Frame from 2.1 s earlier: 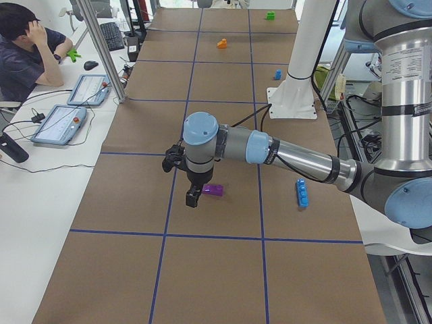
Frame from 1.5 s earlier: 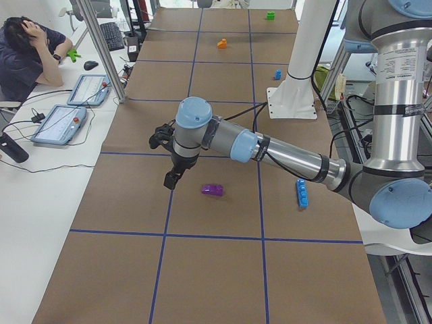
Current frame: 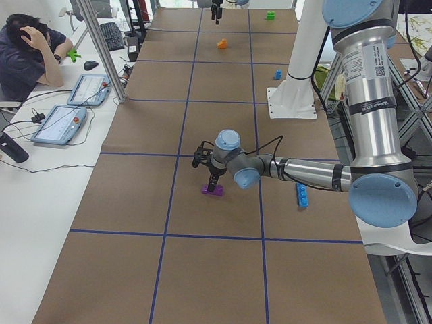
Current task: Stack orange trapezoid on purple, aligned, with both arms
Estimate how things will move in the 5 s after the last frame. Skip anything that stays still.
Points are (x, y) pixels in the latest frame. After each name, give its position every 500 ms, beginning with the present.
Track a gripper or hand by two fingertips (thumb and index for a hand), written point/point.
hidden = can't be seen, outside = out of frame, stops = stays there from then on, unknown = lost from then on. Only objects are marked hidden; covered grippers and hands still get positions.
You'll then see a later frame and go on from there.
purple trapezoid block: (213, 190) (213, 190) (212, 190) (212, 189) (211, 181) (211, 153) (211, 125) (213, 112) (215, 103) stops
hand on the left: (22, 37)/(20, 28) (34, 39)/(31, 32) (45, 39)/(42, 32) (54, 36)/(52, 26) (55, 32)/(57, 24) (46, 33)/(48, 22) (38, 34)/(40, 21) (40, 36)/(44, 27) (43, 38)/(49, 34) (44, 40)/(51, 37) (43, 41)/(51, 38)
robot's left gripper: (209, 190)/(214, 173) (213, 194)/(218, 179) (216, 194)/(220, 183) (216, 195)/(219, 186) (216, 187)/(217, 181) (211, 158)/(213, 152) (215, 124)/(217, 119) (218, 104)/(219, 100) stops

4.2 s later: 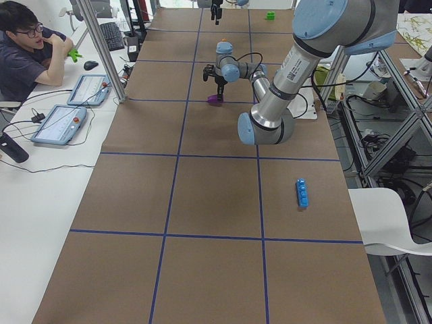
hand on the left: (45, 39)/(51, 36) (44, 40)/(51, 37) (43, 41)/(51, 38) (43, 41)/(51, 38) (42, 40)/(49, 36) (40, 36)/(43, 30) (39, 35)/(43, 28) (40, 35)/(45, 27) (40, 36)/(47, 28) stops
robot's left gripper: (220, 101)/(220, 98) (220, 102)/(221, 99) (221, 102)/(221, 98) (222, 102)/(222, 98) (222, 102)/(223, 98) (221, 101)/(223, 91) (213, 103)/(219, 93) (194, 128)/(205, 118) (186, 142)/(200, 131) stops
robot's right gripper: (216, 27)/(212, 22) (216, 27)/(212, 22) (216, 27)/(212, 22) (216, 27)/(212, 22) (216, 27)/(212, 22) (216, 27)/(212, 22) (220, 27)/(218, 22) (221, 33)/(221, 28) (222, 41)/(221, 36) (223, 46)/(222, 40) (223, 47)/(223, 45)

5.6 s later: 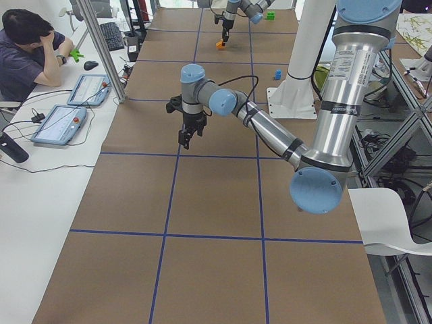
orange trapezoid block: (221, 45) (211, 46) (212, 59) (214, 72) (217, 85) (220, 88) (220, 89) (220, 91) stops
robot's left gripper: (187, 151)/(199, 139) (183, 172)/(194, 157) (190, 183)/(200, 165) (195, 190)/(206, 170) stops
robot's right gripper: (222, 48)/(221, 46) (213, 49)/(213, 47) (214, 61)/(214, 58) (216, 76)/(217, 73) (220, 88)/(221, 85) (222, 92)/(223, 88) (223, 93)/(224, 90) (223, 94)/(224, 90) (222, 95)/(223, 91) stops

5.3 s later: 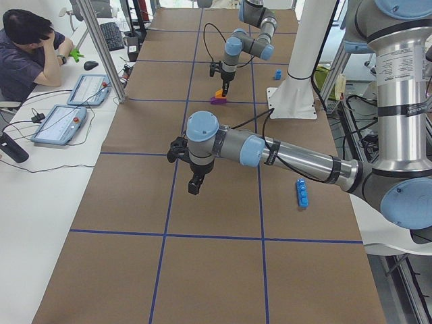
robot's left gripper: (196, 191)/(206, 172) (196, 191)/(206, 171) (196, 191)/(206, 171) (198, 195)/(208, 175) (198, 211)/(207, 189) (207, 229)/(217, 207) (211, 240)/(219, 215) stops
robot's right gripper: (223, 98)/(223, 94) (223, 99)/(223, 95) (223, 100)/(222, 91) (218, 88)/(218, 79) (207, 55)/(207, 47) (203, 31)/(200, 24) (211, 11)/(207, 6) (224, 7)/(222, 2) (227, 6)/outside stops

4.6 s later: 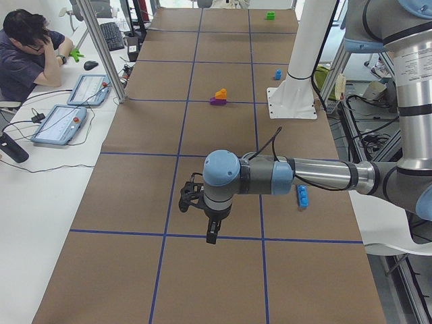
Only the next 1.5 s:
hand on the left: (43, 43)/(45, 35) (41, 40)/(42, 31) (40, 36)/(39, 26) (39, 34)/(37, 24)

